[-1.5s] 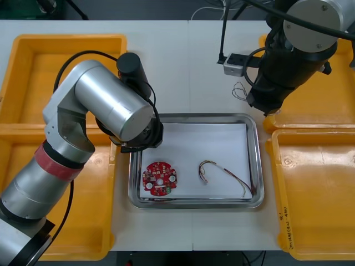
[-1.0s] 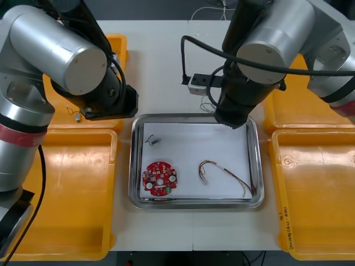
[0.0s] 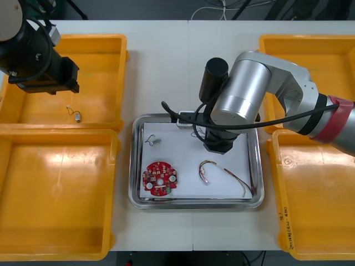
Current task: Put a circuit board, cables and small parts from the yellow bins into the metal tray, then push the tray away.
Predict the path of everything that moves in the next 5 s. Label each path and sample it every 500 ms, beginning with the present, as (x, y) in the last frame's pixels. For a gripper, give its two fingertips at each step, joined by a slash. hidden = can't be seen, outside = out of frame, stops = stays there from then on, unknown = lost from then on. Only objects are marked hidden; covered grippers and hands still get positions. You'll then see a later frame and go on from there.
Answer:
small silver part with wires: (76, 115) (76, 115) (76, 115) (76, 115) (76, 115) (76, 115) (76, 115) (76, 115) (75, 114) (68, 101) (75, 81)
robot's left gripper: (77, 91)/(57, 92) (68, 91)/(49, 92) (72, 98)/(54, 99) (79, 107)/(61, 107) (81, 110)/(64, 111) (86, 114)/(70, 115) (87, 119)/(70, 119) (81, 118)/(77, 118) (81, 116)/(78, 116) (71, 104)/(68, 104) (76, 80)/(72, 80)
robot's right gripper: (213, 138)/(213, 138) (214, 136)/(214, 135) (215, 144)/(217, 128) (220, 144)/(223, 128) (230, 143)/(233, 126) (248, 122)/(256, 107) (272, 96)/(287, 84) (294, 82)/(315, 76) (305, 88)/(327, 85) (309, 101)/(330, 99) (333, 111)/(354, 112)

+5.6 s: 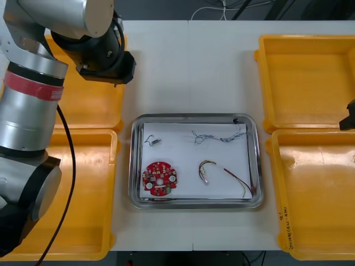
small silver part with wires: (115, 80) (145, 91) hidden hidden hidden hidden hidden (165, 137) stops
robot's left gripper: (120, 81)/(116, 81) (154, 94)/(150, 94) (165, 121)/(161, 121) (170, 135)/(167, 134) (177, 137)/(160, 135) (178, 137)/(161, 135) (174, 135)/(155, 132) (146, 108)/(127, 107) (104, 91)/(84, 93) (84, 80)/(64, 85) (67, 93)/(47, 94)
robot's right gripper: (341, 128)/outside (339, 136)/outside (335, 139)/outside (338, 143)/outside (341, 144)/outside (341, 145)/outside (342, 146)/outside (343, 145)/outside (342, 151)/outside (323, 157)/(347, 156) (285, 161)/(307, 158)

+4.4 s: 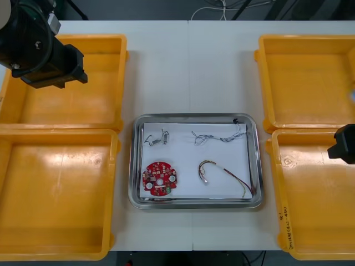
robot's left gripper: (85, 80)/(66, 85) (70, 88)/(50, 90) (59, 107)/(39, 108) (52, 121)/(31, 122) (43, 128)/(22, 129) (40, 138)/(19, 140) stops
robot's right gripper: (329, 155)/(353, 155) (292, 159)/(315, 157) (263, 171)/(283, 167) (235, 184)/(256, 181) (220, 191)/(240, 188) (213, 202)/(233, 201) (202, 212)/(222, 211) (192, 219)/(212, 220) (189, 224)/(208, 225) (183, 225)/(203, 226) (184, 227)/(202, 228)

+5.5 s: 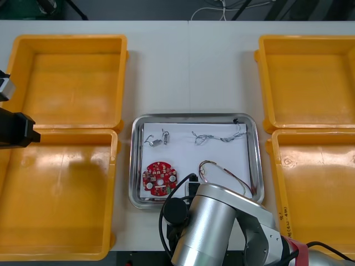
metal tray: (196, 161) (196, 161) (196, 161) (196, 159) (196, 153) (197, 145) (197, 131) (198, 118) (199, 105) (200, 94) (200, 84)
thin gray cable: (219, 135) (219, 135) (219, 135) (219, 134) (220, 128) (220, 121) (221, 109) (221, 97) (223, 87) (223, 76) (224, 68)
small silver part with wires: (165, 137) (165, 137) (165, 137) (166, 136) (167, 130) (168, 122) (169, 109) (171, 96) (173, 85) (174, 74) (176, 65)
small silver part with wires: (154, 141) (154, 141) (154, 141) (154, 140) (155, 134) (156, 126) (158, 112) (160, 99) (162, 88) (163, 77) (165, 68)
red circuit board: (160, 179) (160, 179) (160, 179) (160, 178) (161, 171) (162, 162) (163, 148) (164, 134) (166, 121) (167, 110) (168, 100)
multicolored cable: (225, 175) (225, 175) (225, 175) (225, 175) hidden hidden hidden hidden hidden hidden (225, 100)
robot's right gripper: (180, 229)/(199, 230) (180, 227)/(199, 228) (179, 222)/(197, 223) (178, 216)/(196, 217) (181, 208)/(199, 209) (184, 197)/(202, 198) (186, 181)/(203, 182) (187, 167)/(204, 169) (189, 151)/(206, 154) (190, 140)/(207, 142) (190, 128)/(206, 130)

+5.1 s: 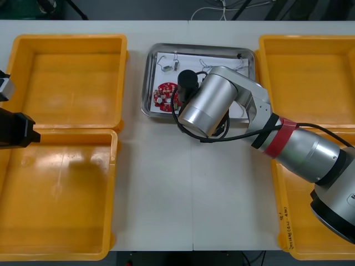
metal tray: (200, 83) (200, 79) (200, 69) (201, 61) (201, 56) stops
thin gray cable: (224, 66) (224, 63) (222, 52) (223, 45) (223, 41) stops
small silver part with wires: (176, 63) (176, 59) (175, 52) (177, 45) (178, 39) stops
small silver part with wires: (165, 66) (165, 62) (165, 54) (166, 48) (167, 42) stops
red circuit board: (169, 98) (169, 93) (169, 84) (171, 76) (171, 70) (171, 67) stops
multicolored cable: (225, 100) (225, 96) (225, 84) (226, 76) (226, 71) (226, 69) (226, 69) (226, 69) hidden hidden (226, 69)
robot's right gripper: (190, 126)/(206, 128) (188, 121)/(204, 122) (189, 110)/(205, 111) (194, 102)/(209, 103) (192, 94)/(208, 95) (192, 92)/(207, 93) (195, 92)/(211, 94) (195, 101)/(211, 104) (191, 112)/(209, 113) (213, 125)/(232, 126) (248, 125)/(269, 126)

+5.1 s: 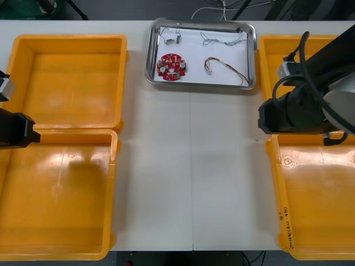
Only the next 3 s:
robot's right gripper: (259, 124)/(279, 125) (308, 125)/(330, 126) (334, 129)/outside (350, 135)/outside outside outside outside

